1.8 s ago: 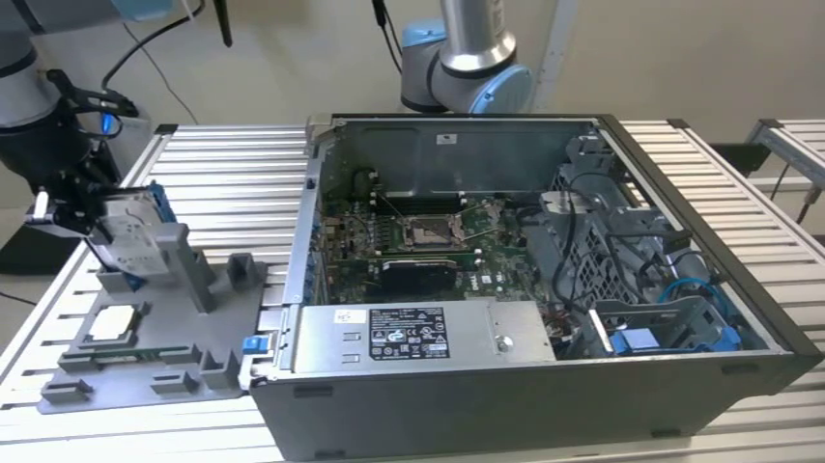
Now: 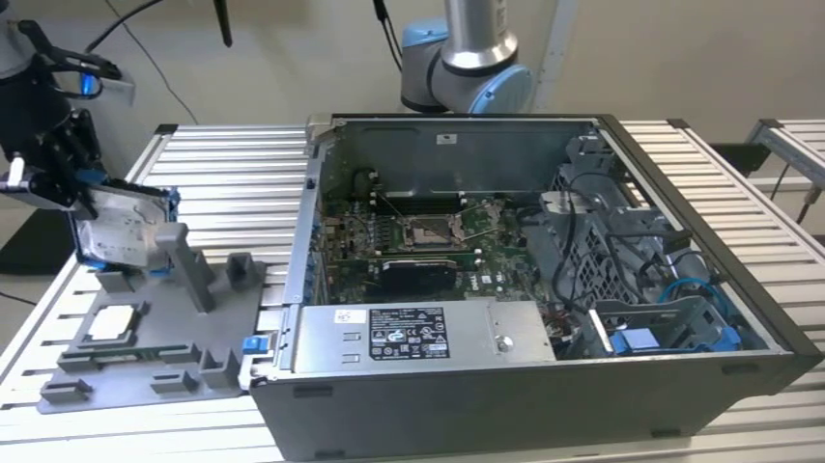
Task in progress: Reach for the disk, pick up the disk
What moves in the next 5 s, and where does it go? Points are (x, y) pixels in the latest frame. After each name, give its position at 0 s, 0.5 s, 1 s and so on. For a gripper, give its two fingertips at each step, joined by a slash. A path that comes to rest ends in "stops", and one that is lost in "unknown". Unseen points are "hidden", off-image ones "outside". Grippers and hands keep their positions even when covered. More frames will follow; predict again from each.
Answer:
hard disk in blue caddy: (124, 228) (120, 222) (117, 216) (113, 209) (109, 202) (99, 191) (88, 179) (80, 166) (73, 152) (67, 138) (78, 134)
gripper: (107, 185)/(87, 242) (98, 213)/(98, 213) (94, 206)/(94, 206) (90, 200)/(90, 200) (87, 194)/(87, 194) (76, 182)/(76, 182) (66, 168)/(66, 168) (57, 153)/(57, 153) (48, 140)/(48, 140) (43, 127)/(43, 127) (53, 125)/(53, 125)

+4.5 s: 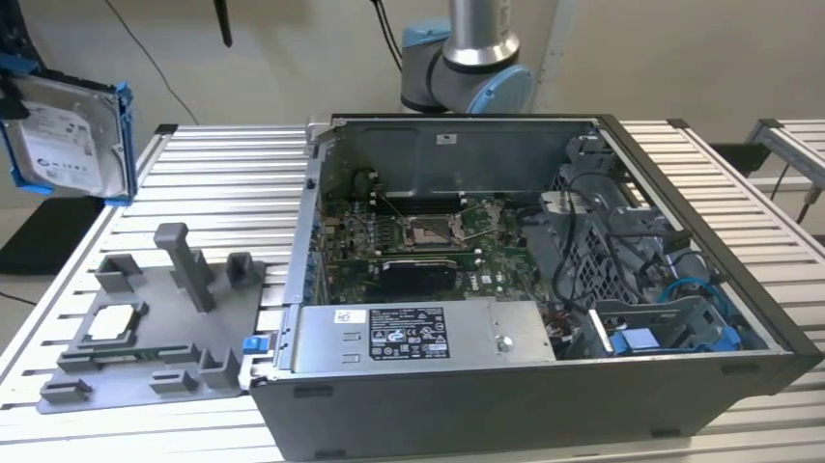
hard disk in blue caddy: (67, 138) (78, 134) (91, 130) (99, 124) (99, 114) (98, 103) (95, 91) (92, 79) (91, 68) (94, 64) (98, 59)
gripper: (43, 127)/(43, 127) (53, 125)/(53, 125) (67, 124)/(67, 124) (77, 120)/(77, 120) (76, 112)/(76, 112) (75, 103)/(75, 103) (72, 92)/(72, 92) (69, 80)/(69, 80) (63, 65)/(63, 65) (58, 54)/(58, 54) (65, 54)/(65, 54)

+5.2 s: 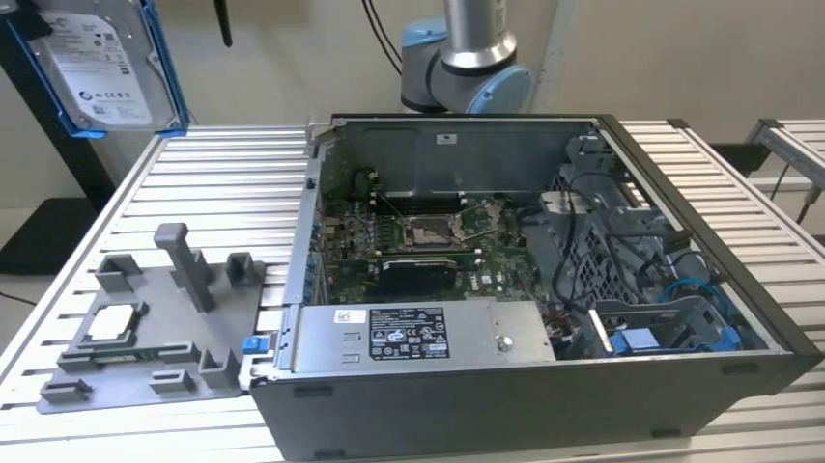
hard disk in blue caddy: (99, 57) (103, 48) (117, 45) (137, 44) (173, 42) (195, 42) (216, 42) (236, 41) (258, 40) (279, 40) (300, 39)
gripper: (74, 54)/(74, 54) (77, 40)/(77, 40) (85, 38)/(85, 38) (113, 38)/(113, 38) (150, 38)/(150, 38) (174, 38)/(174, 38) (198, 38)/(198, 38) (218, 38)/(218, 38) (240, 39)/(240, 39) (265, 38)/(265, 38) (289, 38)/(289, 38)

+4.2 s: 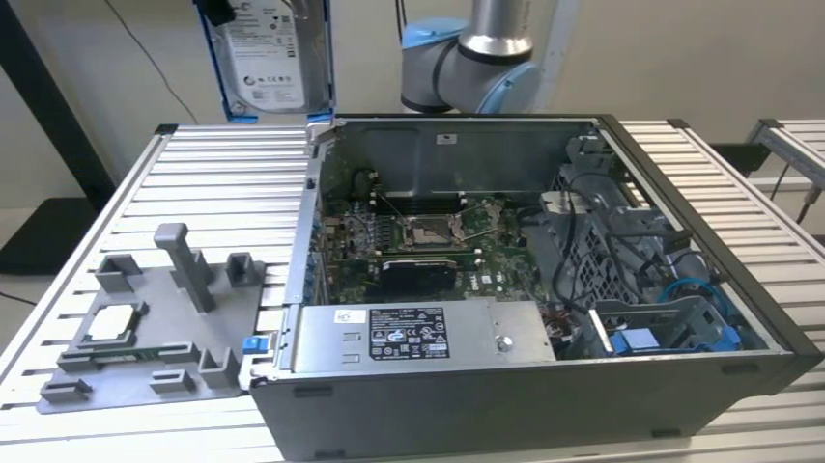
hard disk in blue caddy: (267, 40) (288, 40) (309, 39) (329, 39) (350, 39) (369, 39) (382, 39) (393, 39) (404, 39) (411, 39) (421, 39)
gripper: (250, 39)/(250, 39) (275, 38)/(275, 38) (297, 38)/(297, 38) (317, 38)/(317, 38) (335, 38)/(335, 38) (350, 38)/(350, 38) (367, 38)/(367, 38) (377, 38)/(377, 38) (386, 38)/(386, 38) (396, 38)/(396, 38) (404, 38)/(404, 38)

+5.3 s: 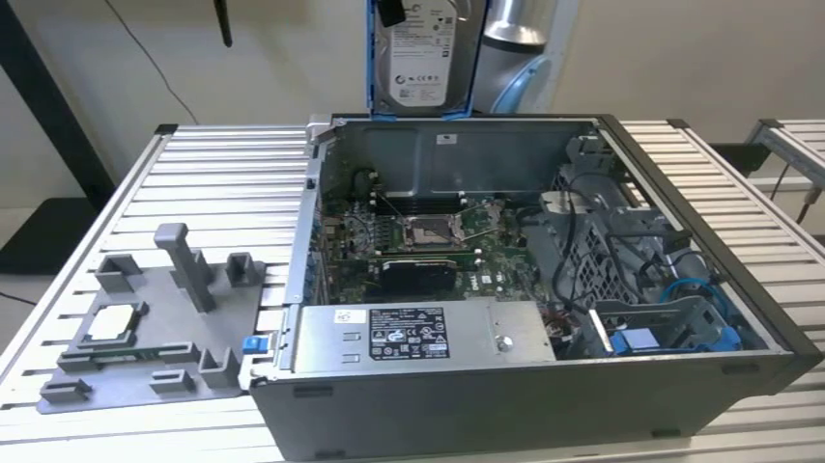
hard disk in blue caddy: (427, 39) (430, 39) (433, 39) (436, 39) (440, 39) (443, 40) (448, 42) (453, 46) (456, 49) (459, 52) (461, 55)
gripper: (410, 38)/(410, 38) (419, 38)/(419, 38) (422, 38)/(422, 38) (422, 38)/(422, 38) (422, 38)/(422, 38) (427, 40)/(427, 40) (432, 44)/(432, 44) (436, 48)/(436, 48) (438, 52)/(438, 52) (441, 55)/(441, 55) (443, 59)/(443, 59)

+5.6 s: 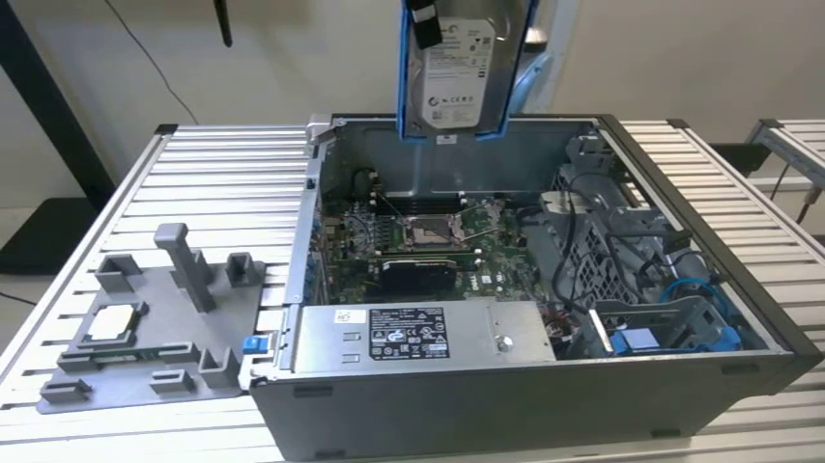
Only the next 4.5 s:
hard disk in blue caddy: (464, 58) (466, 60) (468, 62) (471, 66) (476, 70) (483, 73) (489, 77) (492, 82) (496, 90) (499, 95)
gripper: (445, 62)/(445, 62) (447, 65)/(447, 65) (449, 68)/(449, 68) (451, 71)/(451, 71) (454, 76)/(454, 76) (460, 81)/(460, 81) (465, 87)/(465, 87) (468, 92)/(468, 92) (473, 101)/(473, 101) (476, 107)/(476, 107)

